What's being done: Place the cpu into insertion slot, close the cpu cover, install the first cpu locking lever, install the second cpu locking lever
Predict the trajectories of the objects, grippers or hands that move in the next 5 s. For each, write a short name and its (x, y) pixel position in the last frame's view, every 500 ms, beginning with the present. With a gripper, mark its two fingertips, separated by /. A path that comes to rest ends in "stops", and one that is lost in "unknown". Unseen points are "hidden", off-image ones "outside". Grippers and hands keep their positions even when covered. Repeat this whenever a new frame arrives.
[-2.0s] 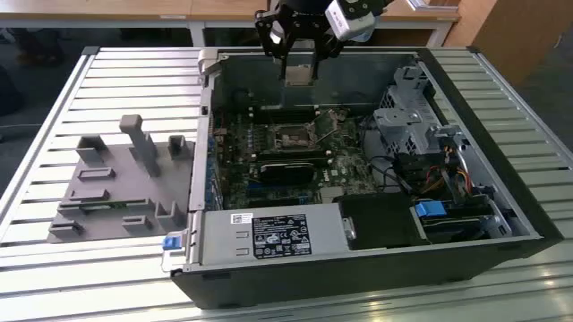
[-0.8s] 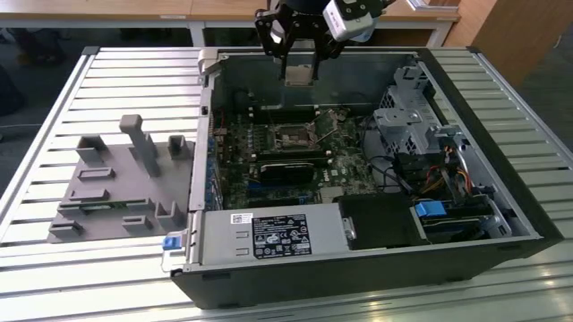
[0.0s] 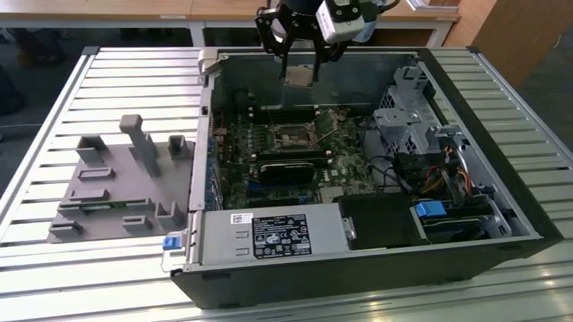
gripper: (313, 80)/(286, 76) (314, 81)/(288, 76) (314, 82)/(289, 76) (315, 83)/(290, 76) (315, 85)/(291, 76) (315, 86)/(293, 76) (316, 87)/(294, 76) (315, 89)/(295, 76) (315, 91)/(297, 77) (315, 94)/(298, 80) (314, 97)/(299, 82)

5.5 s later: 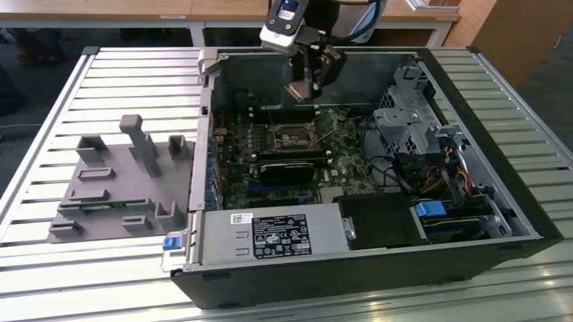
silver square CPU: (302, 89) (302, 91) (302, 93) (302, 95) (302, 96) (302, 98) (301, 100) (301, 102) (300, 105) (300, 107) (299, 110)
gripper: (314, 99)/(299, 84) (313, 101)/(301, 86) (312, 103)/(302, 87) (311, 105)/(303, 89) (311, 107)/(304, 90) (310, 109)/(304, 92) (308, 111)/(304, 94) (307, 113)/(303, 96) (306, 116)/(302, 100) (306, 120)/(302, 103) (305, 122)/(301, 106)

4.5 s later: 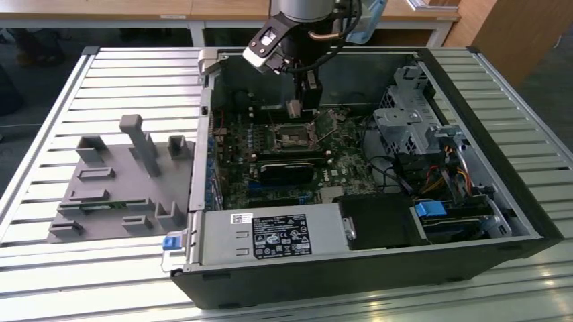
silver square CPU: (300, 107) (299, 110) (299, 113) (299, 116) (298, 118) (298, 121) (298, 123) (297, 125) (297, 127) (296, 129) (296, 131)
gripper: (306, 120)/(302, 103) (305, 122)/(301, 106) (304, 125)/(301, 109) (304, 128)/(300, 112) (303, 131)/(300, 115) (303, 132)/(300, 116) (302, 135)/(299, 119) (302, 137)/(299, 121) (301, 139)/(298, 123) stops

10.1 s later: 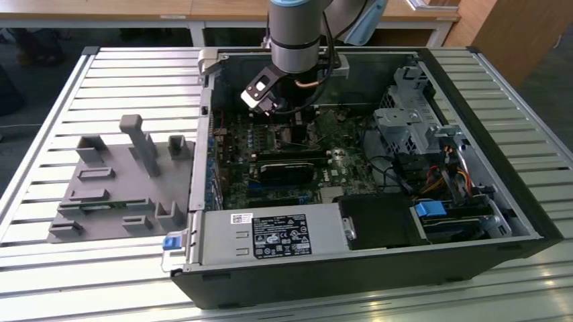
gripper: (297, 147)/(294, 130) (297, 147)/(294, 130) (297, 145)/(295, 128) (297, 144)/(295, 126) (297, 141)/(295, 128) (296, 137)/(295, 131) (296, 134)/(296, 134) stops

